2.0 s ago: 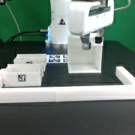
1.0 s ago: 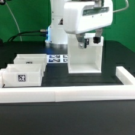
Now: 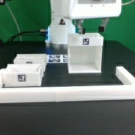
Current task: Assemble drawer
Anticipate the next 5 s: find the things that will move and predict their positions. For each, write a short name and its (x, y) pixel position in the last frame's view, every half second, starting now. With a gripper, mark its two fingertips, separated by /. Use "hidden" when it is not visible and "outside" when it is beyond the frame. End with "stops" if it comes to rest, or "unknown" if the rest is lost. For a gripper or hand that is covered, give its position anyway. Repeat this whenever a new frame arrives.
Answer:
white drawer housing: (85, 53) (85, 53) (85, 53) (85, 53) (85, 53) (84, 53) (84, 54) (85, 59) (89, 66) (90, 69) (89, 68)
gripper: (84, 34)/(100, 32) (86, 31)/(105, 31) (89, 36)/(107, 36) (90, 38)/(106, 38) (97, 38)/(99, 38) (98, 38)/(99, 38) (97, 39)/(98, 39) (100, 43)/(101, 43) (105, 48)/(106, 48) (107, 50)/(109, 50) (109, 49)/(111, 49)

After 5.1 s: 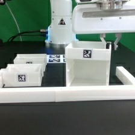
white drawer housing: (88, 67) (90, 66) (97, 64) (103, 64) (105, 65) (107, 67) (111, 68) stops
gripper: (110, 49)/(111, 49) (110, 49)/(111, 49) (114, 49)/(115, 49) (119, 49)/(119, 49) (118, 51)/(118, 52) (121, 54)/(122, 54) (125, 55)/(126, 55) (123, 54)/(129, 57) (121, 53)/(133, 58) (109, 39)/(127, 40) (103, 41)/(126, 40)

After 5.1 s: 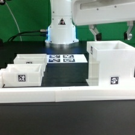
gripper: (100, 40)/(124, 38) (76, 40)/(101, 36) (74, 41)/(98, 36) (46, 45)/(68, 43) (46, 45)/(69, 43) (38, 54)/(60, 52) (32, 66)/(54, 64) (31, 74)/(52, 72) (32, 75)/(52, 74) (40, 75)/(44, 75) (42, 75)/(43, 75)

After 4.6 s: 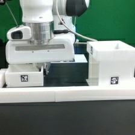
white drawer with knob: (25, 75) (25, 75) (33, 70) (39, 67) (43, 69) (49, 72) (55, 73) (61, 74) (64, 76) (68, 77) (70, 77)
gripper: (42, 75)/(43, 75) (42, 75)/(43, 75) (50, 68)/(52, 68) (53, 67)/(54, 66) (53, 67)/(54, 66) (53, 68)/(53, 68) (53, 69)/(54, 68) (50, 70)/(50, 69) (54, 70)/(54, 70) (59, 74)/(59, 73) (58, 75)/(58, 74)

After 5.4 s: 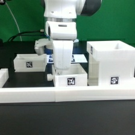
white drawer with knob: (69, 77) (75, 78) (77, 79) (78, 79) (81, 80) (83, 80) (85, 80) (86, 80) (87, 80) stops
gripper: (58, 75)/(58, 74) (64, 76)/(64, 75) (65, 76)/(65, 76) (68, 77)/(67, 76) (71, 77)/(71, 76) (71, 77)/(71, 76) (75, 77)/(74, 76) (74, 77)/(74, 76) (77, 77)/(77, 76) (77, 77)/(76, 76) (76, 77)/(75, 74)

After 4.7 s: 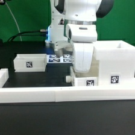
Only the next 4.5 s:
white drawer with knob: (88, 80) (88, 80) (88, 80) (88, 80) (88, 80) (88, 80) (95, 80) (101, 79) (104, 79) (107, 79)
gripper: (77, 77)/(76, 76) (77, 75)/(76, 71) (71, 65)/(70, 59) (60, 64)/(60, 58) (51, 76)/(49, 68) (58, 81)/(56, 72) (68, 81)/(67, 72) (77, 81)/(76, 71) (82, 80)/(81, 71) (71, 79)/(72, 70)

